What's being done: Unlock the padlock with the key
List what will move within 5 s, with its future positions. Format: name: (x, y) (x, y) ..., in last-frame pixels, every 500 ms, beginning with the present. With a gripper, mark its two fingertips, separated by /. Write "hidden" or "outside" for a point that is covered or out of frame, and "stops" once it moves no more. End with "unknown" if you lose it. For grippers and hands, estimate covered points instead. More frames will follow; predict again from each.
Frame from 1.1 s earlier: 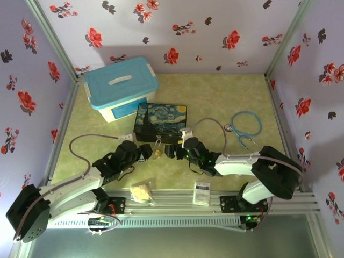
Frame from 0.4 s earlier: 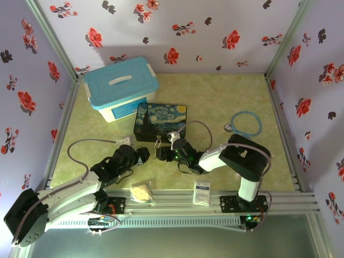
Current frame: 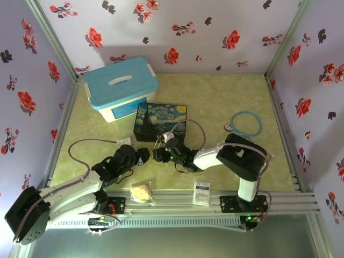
brass padlock: (157, 149) (158, 150) (160, 149) (161, 146) (161, 144) (161, 141) (164, 139) (173, 137) (184, 140) (185, 142) (191, 143)
small key: hidden hidden (157, 157) (157, 154) (155, 151) (154, 146) (157, 142) (165, 140) (177, 144) (180, 146) (188, 148)
robot's left gripper: (140, 153)/(147, 151) (140, 153)/(147, 151) (137, 142)/(147, 139) (130, 131)/(144, 128) (138, 124)/(147, 123) (139, 123)/(147, 123) (140, 123)/(147, 123) (140, 123)/(147, 122) (139, 122)/(146, 122) (135, 124)/(146, 123) (131, 122)/(145, 121)
robot's right gripper: (154, 152)/(162, 149) (155, 153)/(160, 151) (160, 151)/(161, 150) (160, 149)/(161, 149) (160, 147)/(160, 148) (159, 143)/(160, 144) (163, 140)/(163, 141) (171, 136)/(171, 137) (183, 141)/(184, 142) (184, 143)/(184, 144) (194, 144)/(195, 145)

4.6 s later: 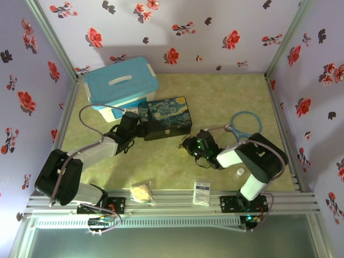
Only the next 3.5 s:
brass padlock: (184, 142) (193, 143) (202, 144) stops
small key: (180, 147) (190, 148) (200, 149) stops
robot's left gripper: (134, 125)/(146, 124) (131, 122)/(145, 121) (129, 126)/(143, 125) (126, 130)/(141, 129) (99, 134)/(119, 131) (86, 137)/(105, 132) (91, 125)/(110, 121) (92, 120)/(110, 117)
robot's right gripper: (184, 143)/(185, 144) (196, 143)/(197, 144) (201, 144)/(205, 146) (203, 143)/(210, 146) (220, 123)/(240, 127) (234, 124)/(253, 129) (234, 120)/(253, 125) (234, 117)/(253, 122)

